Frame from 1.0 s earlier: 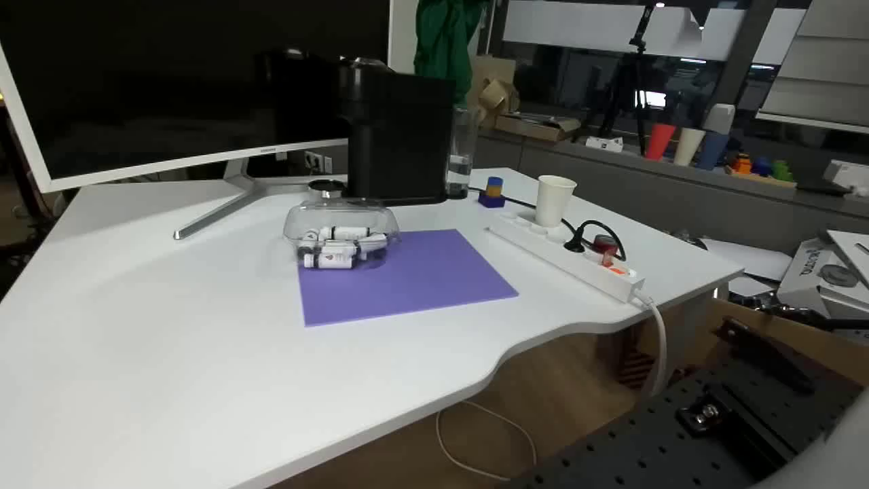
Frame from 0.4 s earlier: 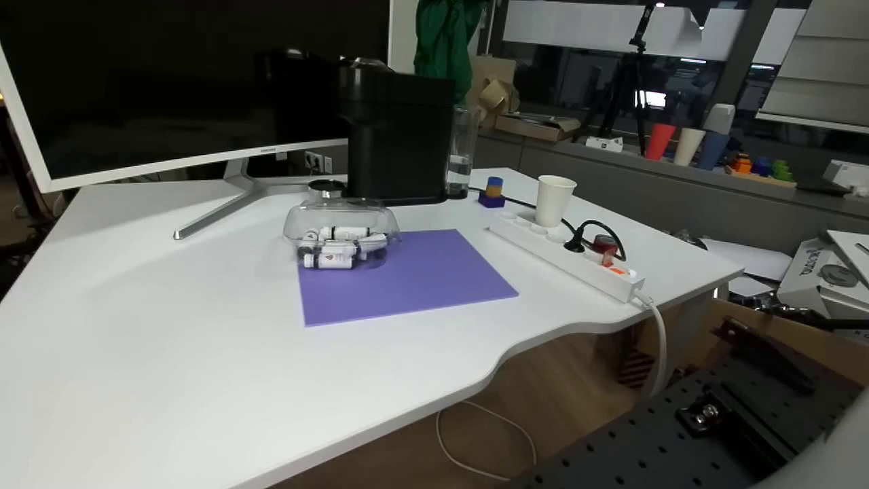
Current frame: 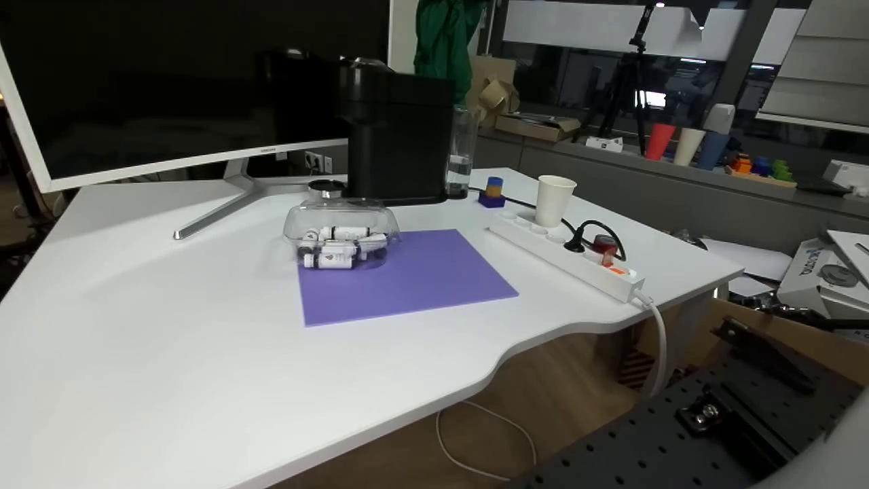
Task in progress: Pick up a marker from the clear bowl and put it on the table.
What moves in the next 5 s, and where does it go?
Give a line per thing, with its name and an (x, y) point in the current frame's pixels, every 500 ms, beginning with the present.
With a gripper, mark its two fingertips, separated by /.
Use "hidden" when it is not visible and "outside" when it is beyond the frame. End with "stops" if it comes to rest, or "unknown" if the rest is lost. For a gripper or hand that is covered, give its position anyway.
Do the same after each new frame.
black two-finger gripper: outside outside (375, 75)/(448, 67) (362, 99)/(418, 88) (368, 124)/(398, 120) (369, 155)/(376, 145) (359, 187)/(366, 172) (348, 218)/(356, 199) (338, 232)/(358, 211) (338, 240)/(354, 224) (342, 234)/(351, 224)

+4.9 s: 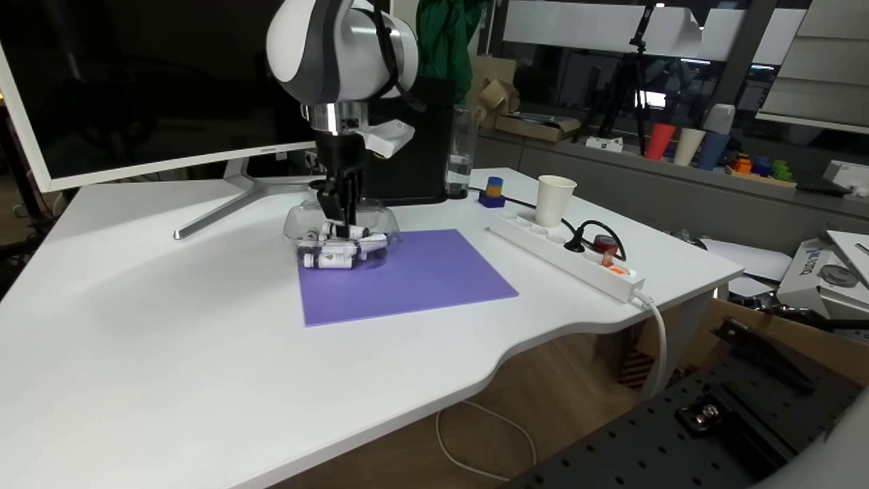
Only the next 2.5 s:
small white marker: (345, 232) (355, 195) (411, 197) (433, 223) (443, 256) (444, 261)
black two-finger gripper: (341, 239)/(349, 230) (352, 201)/(360, 191) (407, 203)/(416, 193) (429, 226)/(442, 216) (437, 257)/(456, 246) (427, 230)/(458, 216)

